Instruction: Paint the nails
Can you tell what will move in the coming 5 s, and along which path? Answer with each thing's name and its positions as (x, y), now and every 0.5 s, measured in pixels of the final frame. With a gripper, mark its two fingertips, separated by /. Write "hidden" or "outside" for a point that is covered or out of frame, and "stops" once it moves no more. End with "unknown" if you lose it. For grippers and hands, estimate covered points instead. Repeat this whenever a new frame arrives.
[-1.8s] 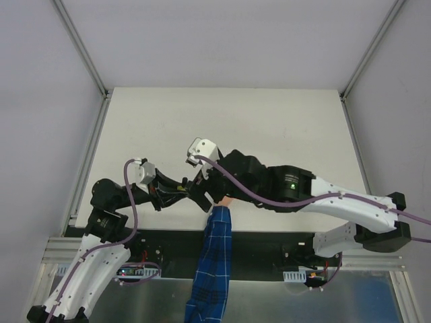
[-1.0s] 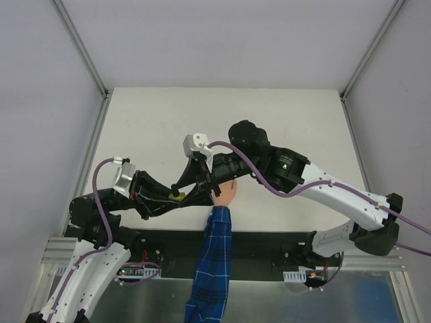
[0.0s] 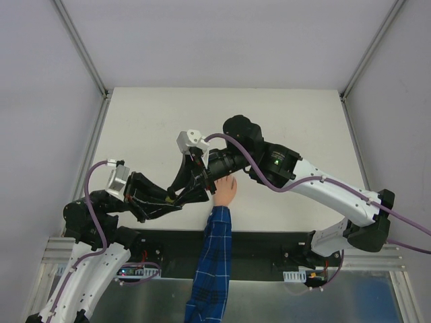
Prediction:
yellow nail polish bottle with black cap: (174, 199) (173, 197) (170, 184) (168, 176) (170, 175) (170, 182) (169, 192) (169, 197) (169, 190) (171, 167) (172, 177)
robot's left gripper: (181, 199)/(180, 204) (181, 199)/(180, 204) (180, 196)/(179, 201) (176, 166)/(178, 170) (176, 174)/(177, 178) (177, 186)/(177, 190) (177, 196)/(176, 201) (176, 198)/(176, 203) (176, 189)/(176, 193) (179, 166)/(180, 170) (178, 178)/(179, 182)
robot's right gripper: (173, 203)/(169, 192) (171, 200)/(168, 191) (170, 195)/(169, 191) (169, 163)/(173, 160) (167, 174)/(188, 157) (196, 197)/(200, 171) (173, 200)/(169, 178) (165, 195)/(163, 190) (163, 187)/(163, 183) (169, 160)/(172, 159) (165, 184)/(184, 161)

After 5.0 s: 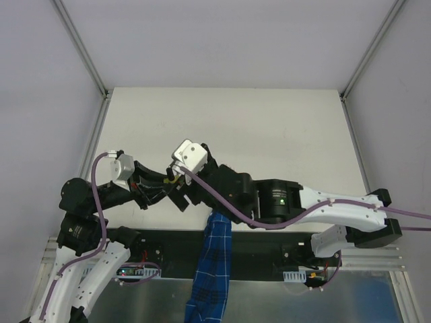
yellow nail polish bottle with black cap: (172, 177) (169, 199) (167, 205) (166, 206) (168, 177) (169, 173) (173, 184) (168, 200) (168, 196) hidden hidden
robot's left gripper: (178, 178)/(179, 182) (177, 200)/(176, 205) (175, 206)/(174, 212) (174, 206)/(173, 212) (177, 177)/(178, 182) (179, 174)/(180, 178) (180, 185)/(180, 190) (177, 202)/(177, 207) (176, 193)/(176, 197) (179, 170)/(181, 174) (180, 191)/(180, 196)
robot's right gripper: (165, 185)/(184, 161) (188, 211)/(185, 184) (171, 213)/(165, 198) (163, 206)/(161, 203) (163, 173)/(164, 171) (164, 171)/(181, 155) (177, 207)/(179, 175) (165, 208)/(162, 195) (160, 189)/(160, 187) (166, 165)/(171, 161) (181, 200)/(188, 168)

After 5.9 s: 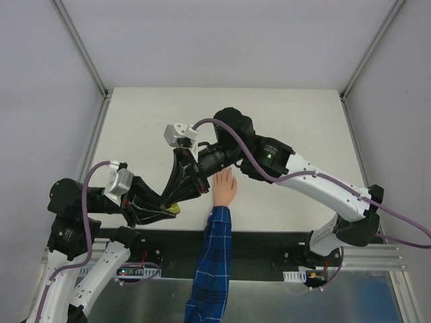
yellow nail polish bottle with black cap: (170, 206) (167, 190) (166, 180) (168, 190) (168, 195) hidden (166, 179) (167, 188) (167, 196) (166, 192) hidden
robot's left gripper: (177, 206)/(176, 212) (173, 183)/(174, 187) (171, 179)/(173, 183) (174, 192)/(175, 196) (175, 196)/(175, 201) (169, 175)/(171, 179) (171, 177)/(173, 181) (173, 188)/(175, 192) (174, 197)/(174, 201) (171, 189)/(172, 193) (170, 177)/(171, 181)
robot's right gripper: (164, 203)/(162, 199) (167, 181)/(168, 180) (169, 187)/(184, 165) (175, 202)/(174, 173) (164, 198)/(163, 193) (160, 172)/(162, 170) (169, 180)/(189, 156) (168, 201)/(171, 171) (163, 206)/(161, 187) (158, 186)/(159, 184) (160, 178)/(171, 168)

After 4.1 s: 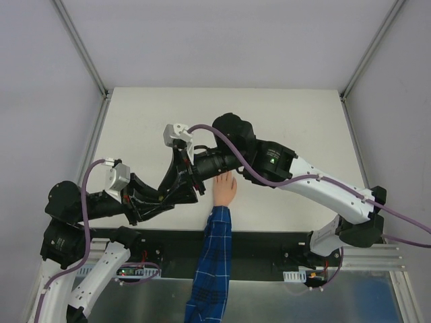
yellow nail polish bottle with black cap: (166, 196) (166, 192) hidden (166, 199) (165, 205) (165, 192) (174, 156) (181, 152) (184, 157) (187, 162) (192, 161)
robot's left gripper: (174, 197)/(174, 202) (170, 183)/(172, 187) (169, 176)/(170, 179) (172, 198)/(173, 203) (172, 206)/(173, 211) (171, 189)/(172, 193) (177, 156)/(179, 160) (184, 153)/(186, 156) (190, 160)/(192, 164) (192, 164)/(193, 167) (188, 161)/(192, 174)
robot's right gripper: (161, 203)/(159, 191) (158, 179)/(159, 177) (159, 185)/(177, 165) (178, 204)/(179, 170) (163, 219)/(157, 202) (156, 184)/(157, 181) (171, 156)/(187, 137) (184, 167)/(188, 147) (182, 164)/(181, 153) (183, 162)/(183, 154) (183, 158)/(183, 157)

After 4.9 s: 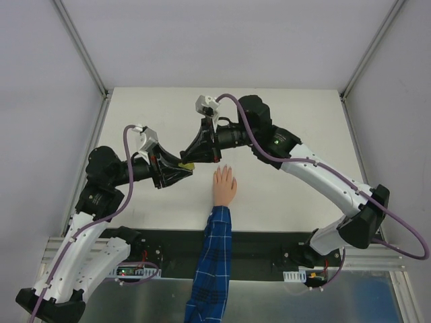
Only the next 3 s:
yellow nail polish bottle with black cap: (187, 163) (218, 151) hidden hidden hidden hidden hidden
robot's left gripper: (191, 164)/(192, 170) (169, 155)/(184, 176) (158, 160)/(175, 181) (158, 164)/(175, 184) stops
robot's right gripper: (182, 158)/(182, 157) (210, 148)/(211, 147) (270, 151)/(272, 151) (272, 151)/(273, 151) (273, 155)/(274, 155) (271, 158)/(277, 159) (270, 152)/(286, 155)

